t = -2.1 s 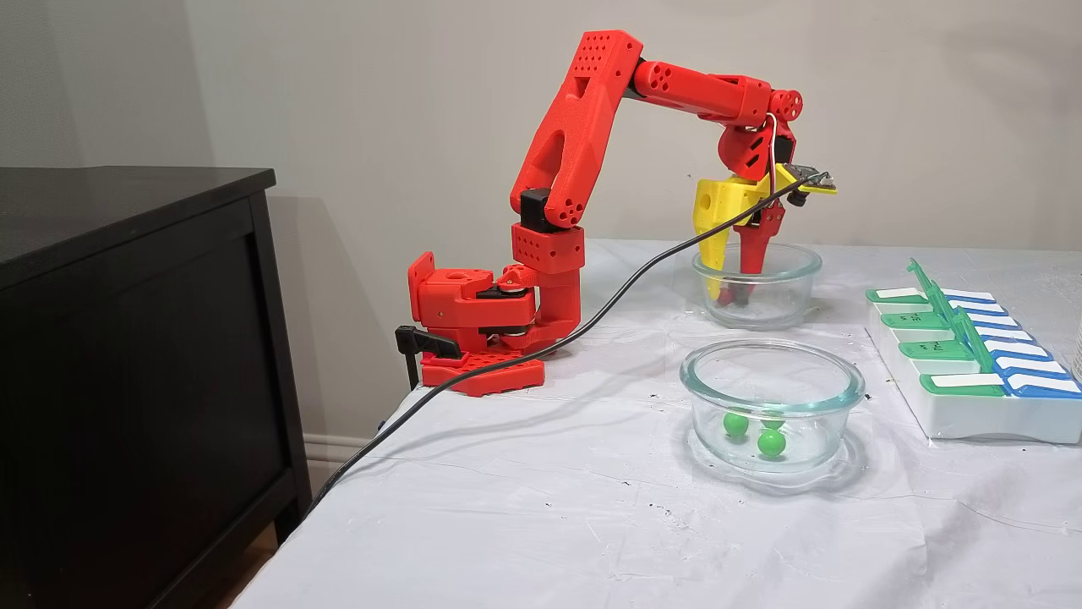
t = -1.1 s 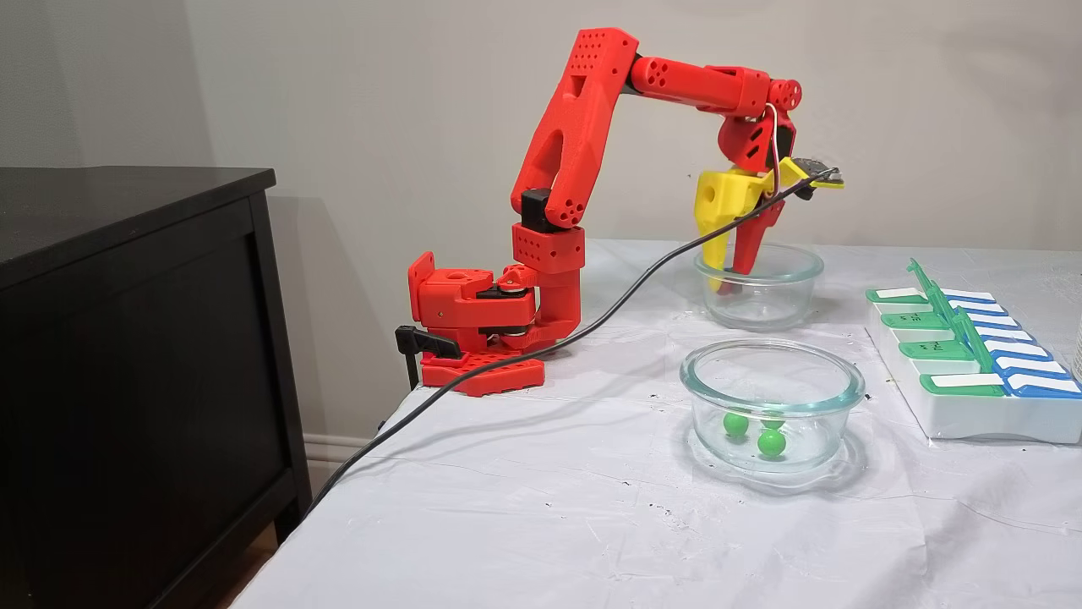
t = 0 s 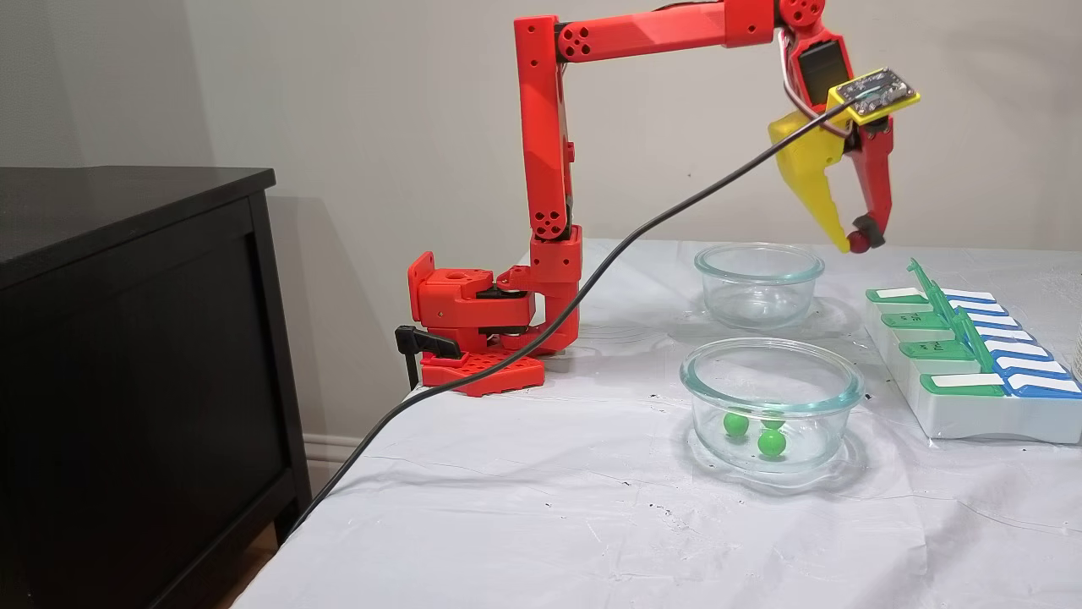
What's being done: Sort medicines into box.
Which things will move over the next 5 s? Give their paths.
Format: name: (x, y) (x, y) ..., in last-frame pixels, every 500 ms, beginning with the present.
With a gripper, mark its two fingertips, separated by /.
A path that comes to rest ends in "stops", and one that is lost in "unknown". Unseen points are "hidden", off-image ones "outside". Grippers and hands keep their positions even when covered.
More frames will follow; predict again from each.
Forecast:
red ball: (859, 242) (878, 258) (894, 278) (908, 301) (923, 324) (937, 335) (929, 339) (916, 334) (923, 343) (937, 355) (947, 364)
robot gripper: (845, 250)/(874, 240) (865, 269)/(891, 255) (881, 290)/(907, 274) (896, 313)/(921, 298) (910, 336)/(936, 321) (925, 346)/(949, 331) (919, 351)/(942, 337) (905, 347)/(928, 331) (912, 356)/(935, 340) (923, 367)/(948, 352) (933, 374)/(959, 360)

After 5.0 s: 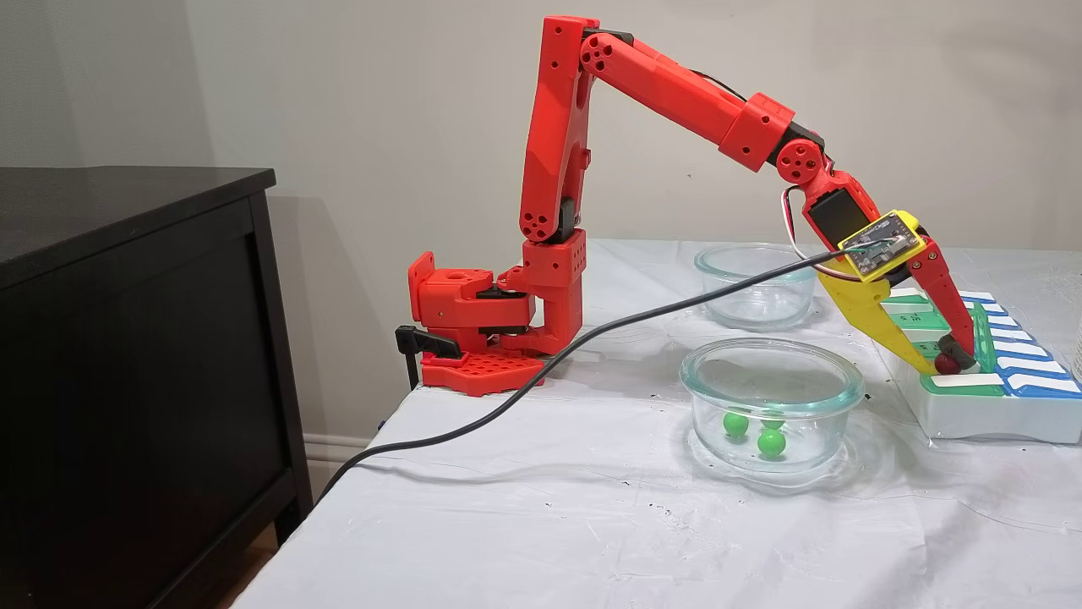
robot gripper: (933, 374)/(959, 360) (933, 372)/(979, 345) (843, 338)/(867, 328) (794, 330)/(809, 327) (770, 341)/(799, 338) (759, 362)/(797, 360) (760, 379)/(796, 377) (762, 389)/(795, 389) (763, 398)/(795, 398) (753, 411)/(786, 408) (746, 418)/(783, 415)

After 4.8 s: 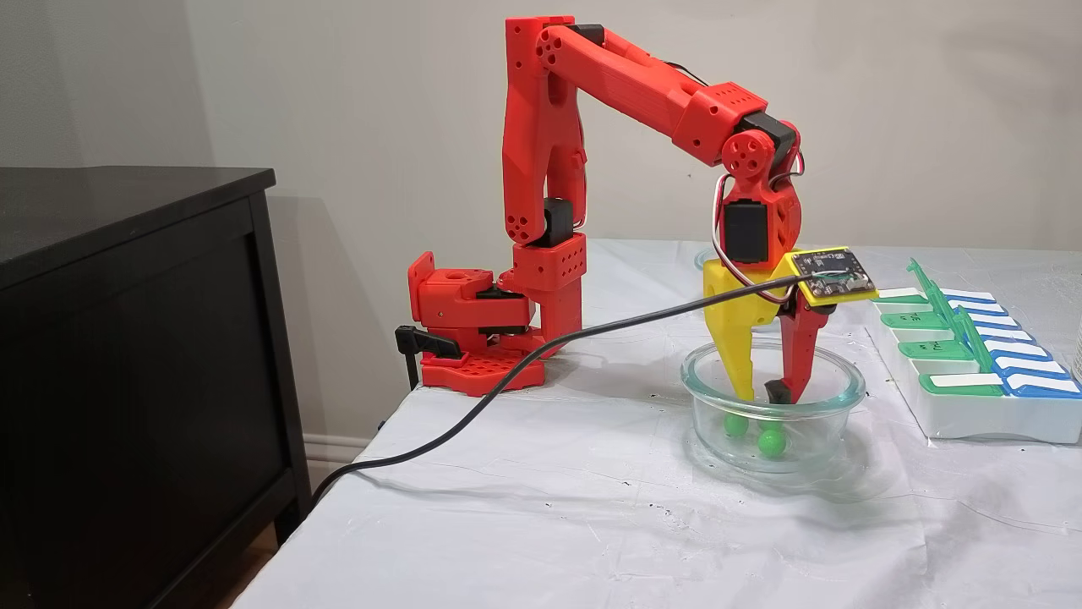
green ball: (773, 418) (773, 418) (773, 418) (773, 418) (776, 418) (780, 418) (778, 418) (776, 418) (774, 412) (810, 294) (841, 232)
robot gripper: (747, 418)/(781, 414) (744, 418)/(786, 416) (744, 418)/(786, 416) (757, 414)/(801, 413) (760, 414)/(803, 413) (763, 414)/(804, 413) (759, 419)/(797, 416) (757, 421)/(788, 417) (756, 416)/(785, 409) (797, 308)/(823, 291) (831, 250)/(854, 229)

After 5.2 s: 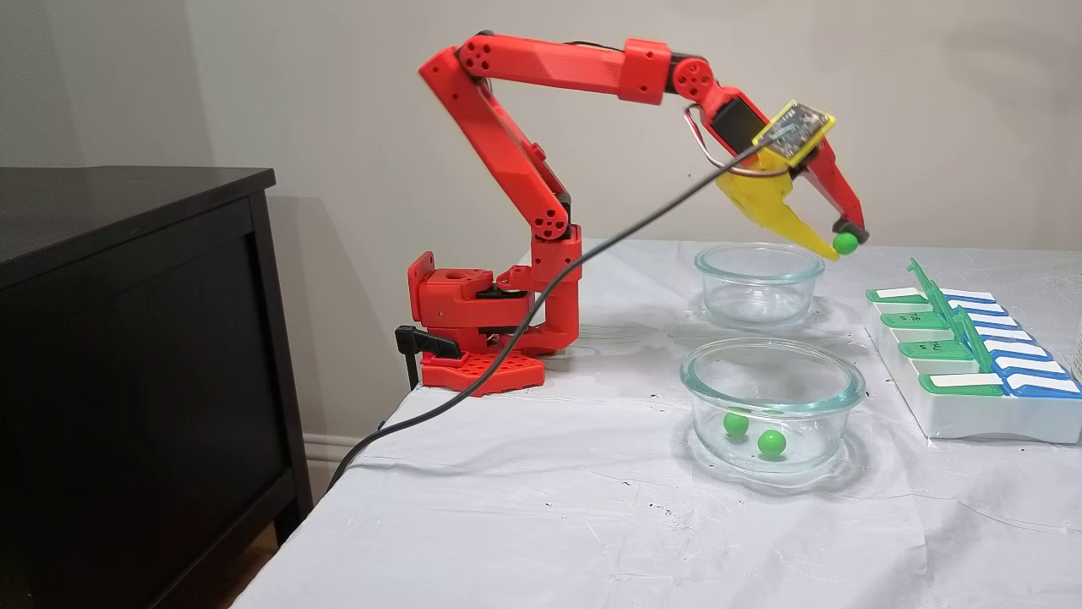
green ball: (845, 242) (857, 268) (867, 284) (876, 283) (886, 283) (892, 286) (896, 296) hidden hidden hidden hidden
robot gripper: (835, 257)/(857, 239) (847, 283)/(869, 264) (857, 298)/(879, 279) (866, 297)/(888, 278) (874, 296)/(896, 278) (882, 300)/(903, 281) (888, 310)/(906, 291) (864, 304)/(886, 288) (829, 288)/(845, 279) (792, 296)/(805, 292) (765, 323)/(787, 320)

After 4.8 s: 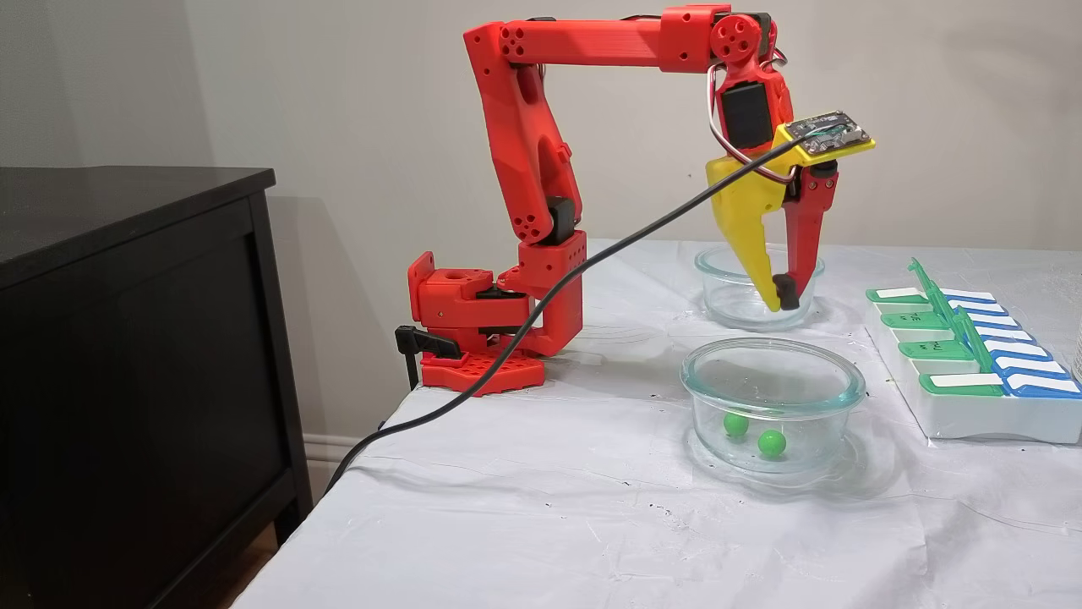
robot gripper: (774, 310)/(790, 306) (751, 342)/(783, 340) (730, 374)/(778, 372) (717, 391)/(769, 382) (720, 403)/(773, 394) (722, 411)/(772, 402) (724, 419)/(771, 408) (729, 423)/(770, 410) (727, 425)/(761, 412) (725, 427)/(755, 415) (727, 429)/(752, 417)

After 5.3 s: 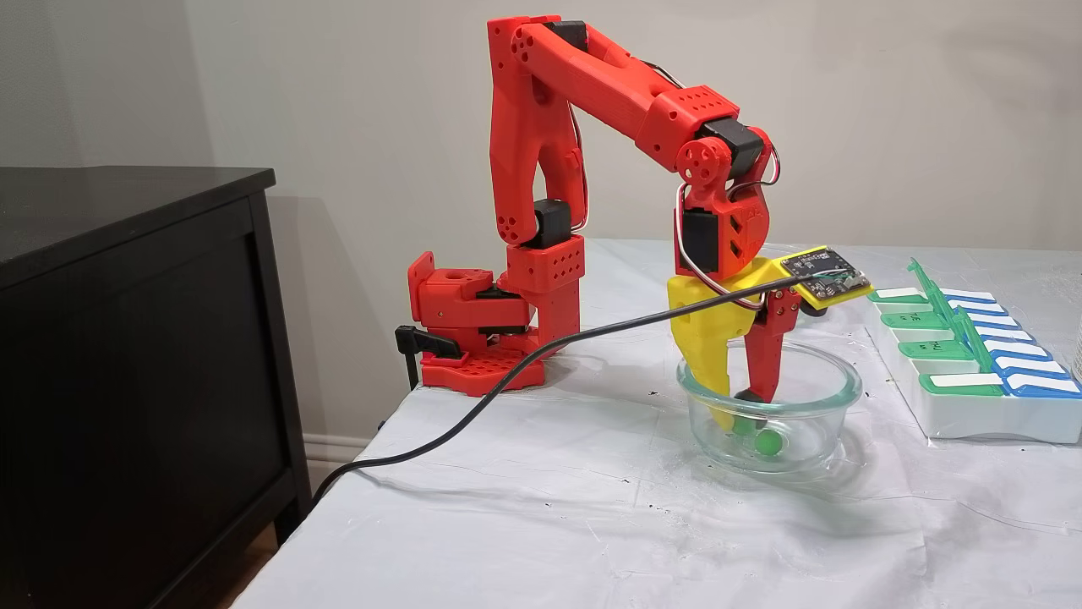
green ball: (742, 423) (744, 423) (766, 379) (820, 283) (870, 250) (903, 294) (926, 306) hidden hidden hidden hidden
robot gripper: (729, 430)/(751, 418) (729, 430)/(752, 418) (750, 387)/(773, 372) (805, 294)/(829, 276) (857, 263)/(879, 241) (891, 306)/(911, 287) (914, 317)/(934, 299) (925, 318)/(948, 298) (904, 317)/(925, 302) (846, 319)/(859, 312) (810, 328)/(825, 323)

